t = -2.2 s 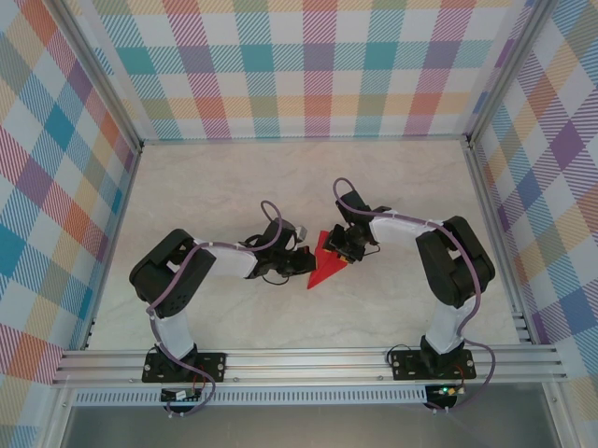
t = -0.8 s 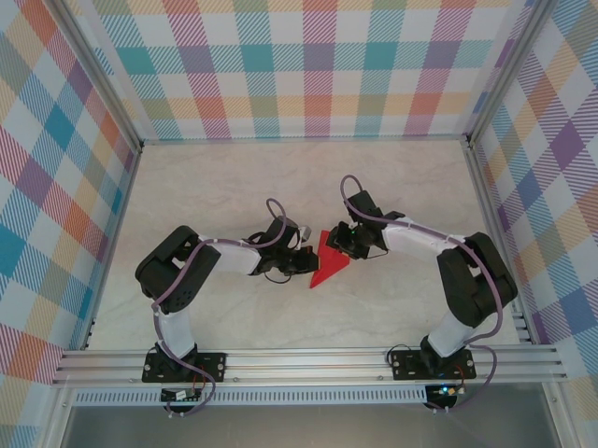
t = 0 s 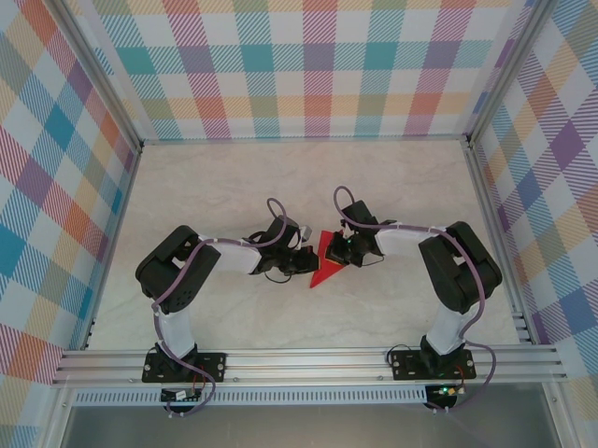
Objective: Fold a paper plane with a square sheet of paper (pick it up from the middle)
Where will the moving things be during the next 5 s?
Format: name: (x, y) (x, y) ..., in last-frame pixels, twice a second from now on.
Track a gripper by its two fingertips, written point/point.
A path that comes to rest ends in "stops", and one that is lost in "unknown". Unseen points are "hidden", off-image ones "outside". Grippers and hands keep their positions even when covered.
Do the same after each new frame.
robot's right gripper: (327, 258)/(328, 259) (328, 256)/(329, 256) (329, 253)/(330, 254) (332, 249)/(332, 249) (339, 241)/(339, 242) (343, 236)/(344, 236) (344, 231)/(345, 231) (332, 249)/(332, 249) (330, 256)/(330, 256) stops

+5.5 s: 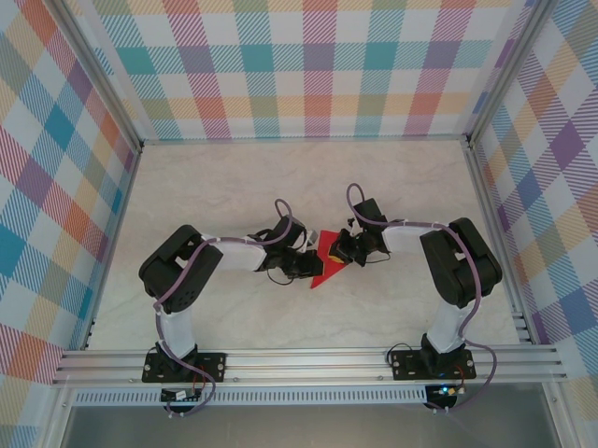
robot's left gripper: (322, 274)/(323, 274) (320, 275)/(321, 275) (320, 279)/(322, 279) (319, 280)/(320, 280) (318, 281)/(319, 281) (315, 284)/(316, 284) (313, 287)/(315, 287) (314, 284)/(315, 284) (314, 285)/(314, 285) (308, 291)/(309, 291) (314, 274)/(315, 274)

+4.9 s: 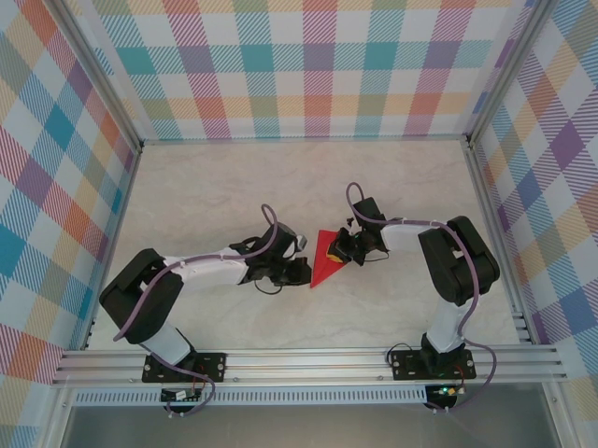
red folded paper: (331, 255) (331, 255) (331, 256) (330, 255) (328, 253) (326, 251) (323, 252) (322, 256) (320, 260) stops
robot's right gripper: (329, 257)/(329, 257) (329, 257)/(329, 257) (328, 260)/(328, 260) (321, 268)/(321, 268) (321, 266)/(321, 266) (320, 260)/(321, 261) (330, 243)/(330, 243) (332, 252)/(333, 252) (335, 267)/(337, 268) (319, 256)/(320, 256) (311, 262)/(312, 262)

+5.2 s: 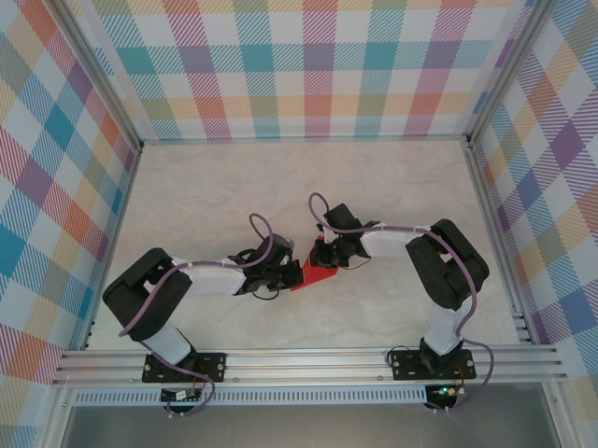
robot's left gripper: (302, 278)/(302, 278) (303, 277)/(306, 277) (298, 284)/(300, 284) (292, 289)/(294, 288) (291, 283)/(293, 283) (299, 282)/(299, 281) (299, 282)/(299, 282) (299, 282)/(299, 282) (300, 282)/(300, 282) (300, 282)/(300, 282) (302, 273)/(308, 272)
robot's right gripper: (311, 264)/(312, 264) (311, 265)/(312, 265) (311, 265)/(312, 265) (311, 265)/(311, 265) (311, 265)/(311, 265) (310, 264)/(311, 265) (309, 262)/(309, 262) (319, 259)/(319, 259) (332, 249)/(333, 250) (342, 243)/(342, 243) (344, 235)/(353, 239)

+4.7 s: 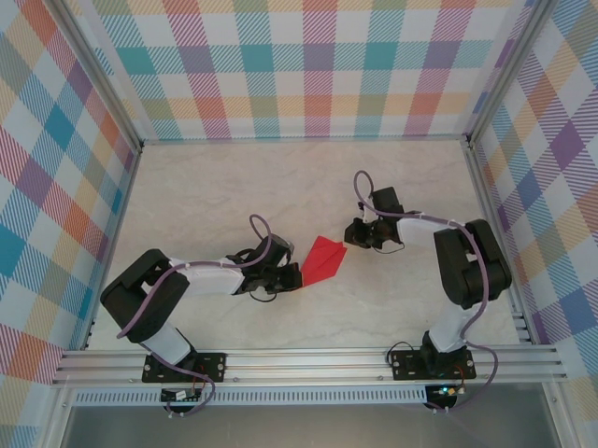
red folded paper: (320, 262) (320, 262) (320, 262) (319, 262) (314, 252) (309, 239) (305, 230) (300, 231) (282, 235) (275, 245) (269, 256)
robot's left gripper: (300, 282)/(301, 282) (298, 265)/(308, 263) (288, 264)/(301, 260) (278, 265)/(297, 258) (276, 259)/(295, 246) (289, 245)/(298, 233) (294, 233)/(296, 229) (294, 235)/(294, 234) (275, 237)/(275, 237) (257, 243)/(257, 243) (269, 253)/(281, 256)
robot's right gripper: (345, 239)/(346, 240) (338, 246)/(349, 252) (323, 255)/(333, 262) (319, 253)/(326, 258) (314, 240)/(315, 241) (309, 215)/(310, 215) (306, 215)/(307, 216) (309, 217)/(315, 221) (342, 222)/(369, 232) (355, 228)/(384, 239) (357, 231)/(386, 243)

